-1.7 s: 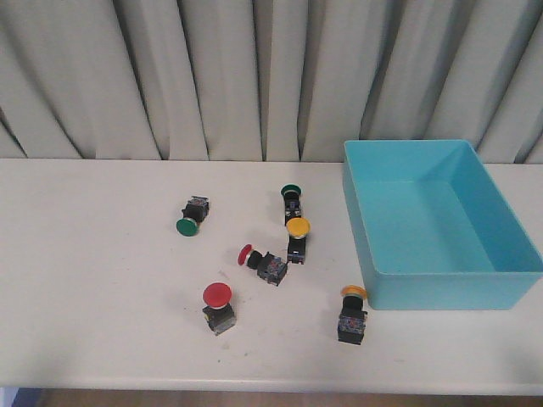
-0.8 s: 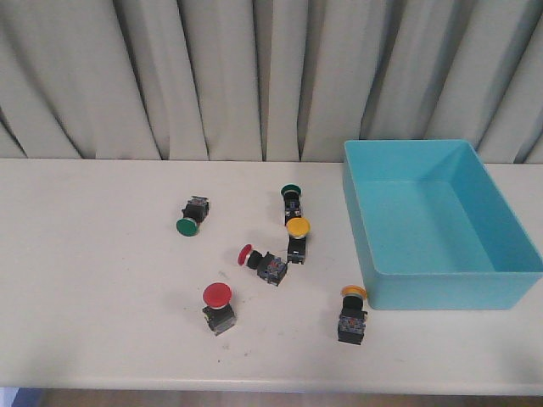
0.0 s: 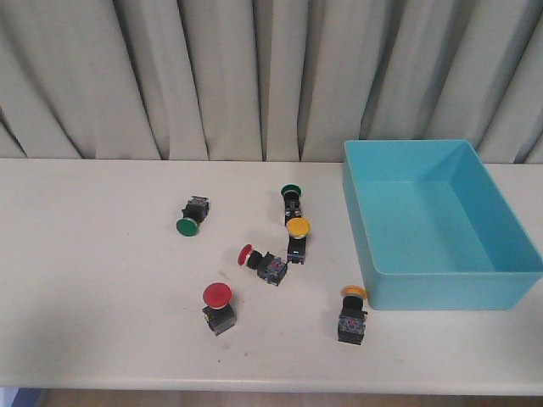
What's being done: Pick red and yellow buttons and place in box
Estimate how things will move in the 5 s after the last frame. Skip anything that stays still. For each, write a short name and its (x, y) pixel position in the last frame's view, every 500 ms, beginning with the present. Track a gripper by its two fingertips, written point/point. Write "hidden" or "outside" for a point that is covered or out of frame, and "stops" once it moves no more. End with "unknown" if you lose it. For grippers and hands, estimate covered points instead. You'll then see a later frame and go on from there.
red push button: (219, 309) (219, 309) (219, 309) (219, 309) (219, 309) (219, 309) (219, 309) (219, 309) (222, 261) (258, 249) (295, 250)
robot's left gripper: outside outside outside (30, 303)/(70, 326) (145, 276)/(171, 309) (214, 271)/(233, 303) (219, 295)/(234, 322) (222, 296)/(233, 314) (218, 247)/(230, 267) (267, 229)/(274, 256) (302, 227)/(302, 260)
robot's right gripper: outside outside (530, 312)/outside (522, 313)/outside (525, 316)/outside (527, 326)/outside (528, 332)/outside (528, 332)/outside (497, 328)/(540, 313) (408, 320)/(427, 285) (323, 303)/(330, 258)

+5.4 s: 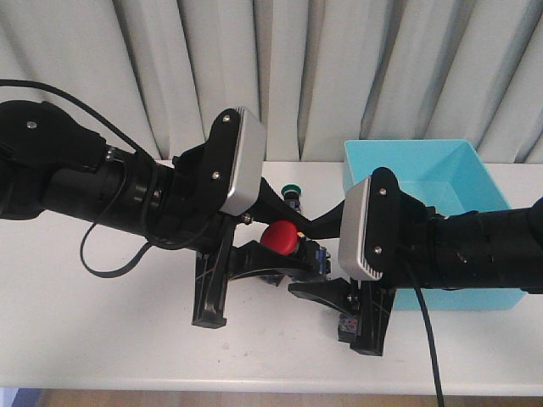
red push button: (296, 252) (296, 250) (335, 211) (374, 172) (403, 190) (429, 222) (423, 243) (419, 250) stops
robot's left gripper: (304, 232)/(302, 266) (304, 231)/(303, 265) (305, 221)/(303, 278) (274, 185)/(282, 236) (260, 203)/(276, 245) (261, 205)/(276, 248) (261, 208)/(276, 251) (262, 211)/(276, 254) (262, 211)/(276, 254) (261, 211)/(277, 253) (266, 202)/(283, 235)
robot's right gripper: (297, 284)/(305, 241) (297, 279)/(301, 253) (298, 276)/(303, 250) (347, 219)/(359, 197) (440, 204)/(457, 200) (433, 250)/(448, 248) (420, 261)/(440, 259) (432, 220)/(456, 218) (442, 182)/(476, 173) (485, 299)/(523, 289) (492, 307)/(530, 297)

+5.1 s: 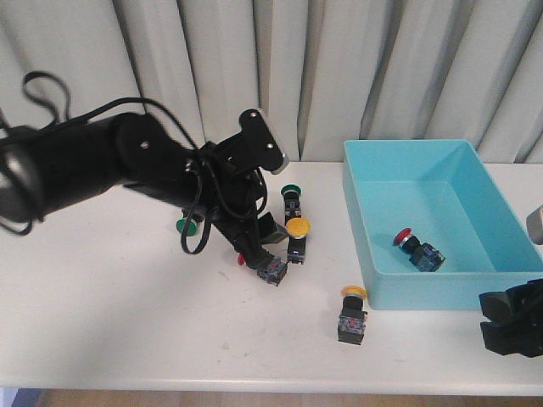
yellow push button: (297, 240) (297, 240) (297, 240) (297, 241) (294, 231) (277, 179) (256, 144) (231, 196) (211, 282) (212, 300) (227, 291)
robot's left gripper: (266, 199)/(281, 231) (278, 209)/(280, 240) (296, 222)/(297, 251) (304, 225)/(306, 253) (298, 215)/(303, 232) (275, 155)/(288, 171) (245, 105)/(262, 121) (218, 165)/(239, 180) (183, 283)/(205, 285) (189, 292)/(211, 297) (220, 257)/(242, 261)
robot's right gripper: (492, 306)/(530, 296) (492, 306)/(530, 296) (492, 306)/(530, 296) (494, 305)/(528, 297) (495, 306)/(527, 297) (495, 307)/(528, 298) (496, 311)/(529, 302) (497, 312)/(529, 304) stops

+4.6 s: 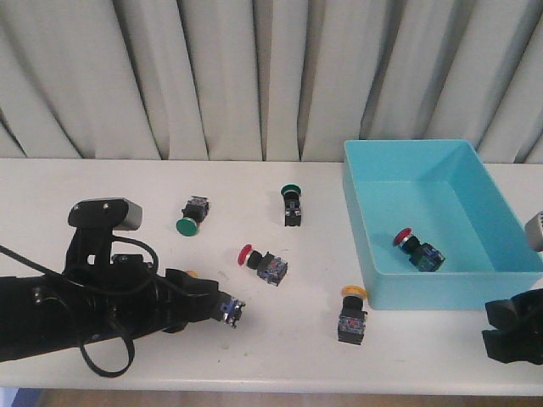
yellow push button: (213, 300) (230, 289) (247, 277) (258, 272) (259, 274) (259, 274) (275, 266) (350, 227) (426, 188) (448, 180) (432, 195)
robot's left gripper: (190, 290)/(213, 293) (225, 251)/(246, 254) (234, 258)/(255, 260) (234, 258)/(255, 260) (237, 263)/(257, 265) (236, 263)/(257, 266) (236, 263)/(258, 266) (224, 253)/(259, 263) (203, 230)/(240, 243) (197, 228)/(233, 247) (198, 228)/(233, 248)
robot's right gripper: (497, 315)/(530, 307) (495, 316)/(528, 307) (409, 337)/(441, 296) (326, 334)/(343, 279) (250, 318)/(267, 261) (251, 304)/(260, 272) (251, 301)/(260, 272) (256, 304)/(263, 278) (388, 238)/(401, 222) (456, 222)/(473, 215) (419, 218)/(433, 214)

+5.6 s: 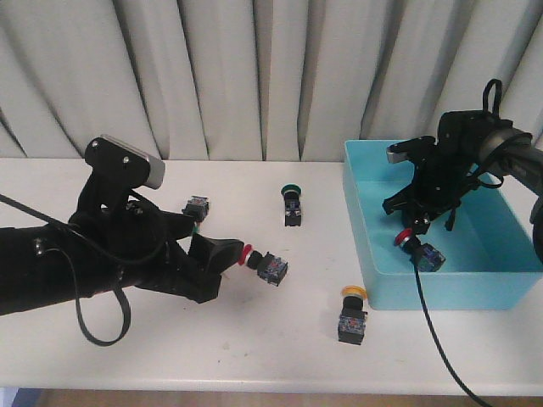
robot's left gripper: (198, 228)/(233, 248) (195, 228)/(230, 253) (152, 233)/(181, 267) (2, 270)/(45, 285) outside/(23, 224) outside/(2, 219) outside outside outside outside outside
robot's right gripper: (406, 225)/(425, 220) (414, 170)/(437, 168) (493, 177)/(527, 174) outside outside outside outside stops

